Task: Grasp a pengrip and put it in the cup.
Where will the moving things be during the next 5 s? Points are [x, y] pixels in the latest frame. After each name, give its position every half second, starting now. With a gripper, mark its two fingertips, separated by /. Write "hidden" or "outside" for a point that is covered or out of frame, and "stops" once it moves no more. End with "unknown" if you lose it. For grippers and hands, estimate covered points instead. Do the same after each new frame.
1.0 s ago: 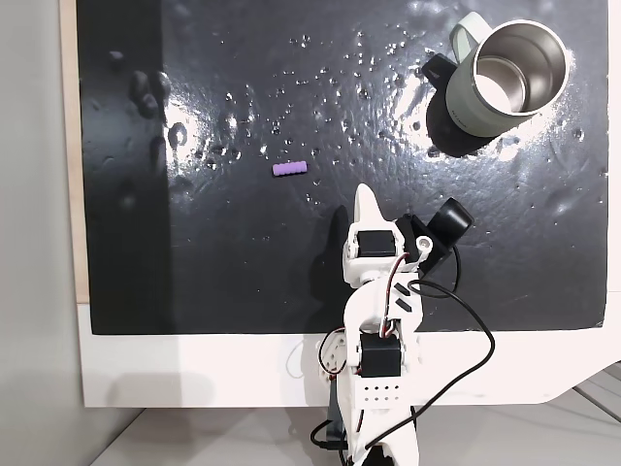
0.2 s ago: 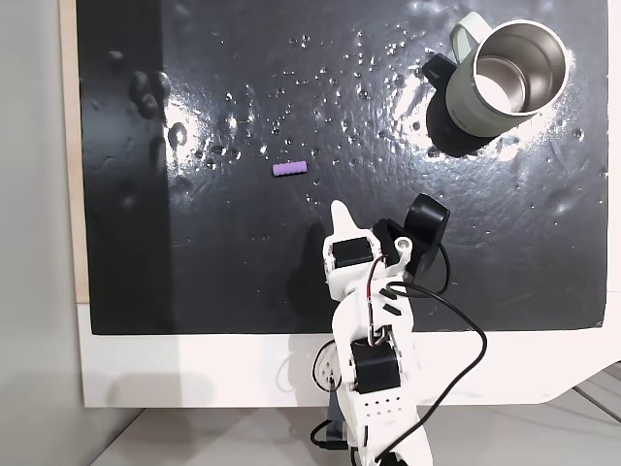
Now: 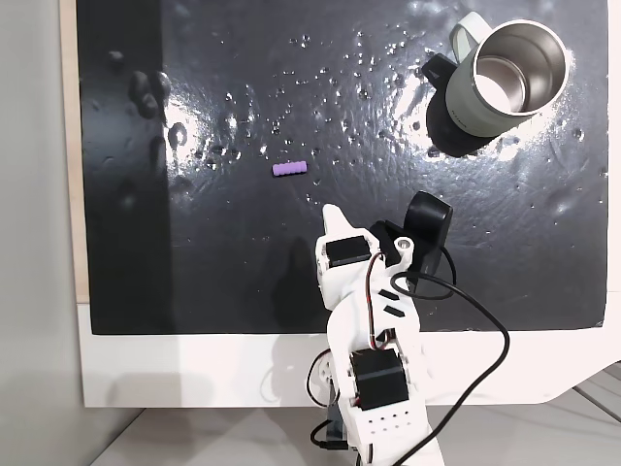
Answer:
purple pen grip: [289, 168] [289, 168] [289, 168] hidden hidden hidden hidden hidden hidden [508, 80] [518, 69]
gripper: [334, 211]/[333, 207] [314, 204]/[318, 157] [309, 196]/[320, 146] [290, 191]/[298, 142] [293, 194]/[299, 153] [288, 183]/[289, 175] [290, 170]/[290, 169] [303, 144]/[303, 142] [405, 133]/[405, 132] [504, 87]/[505, 86] [522, 74]/[525, 66]

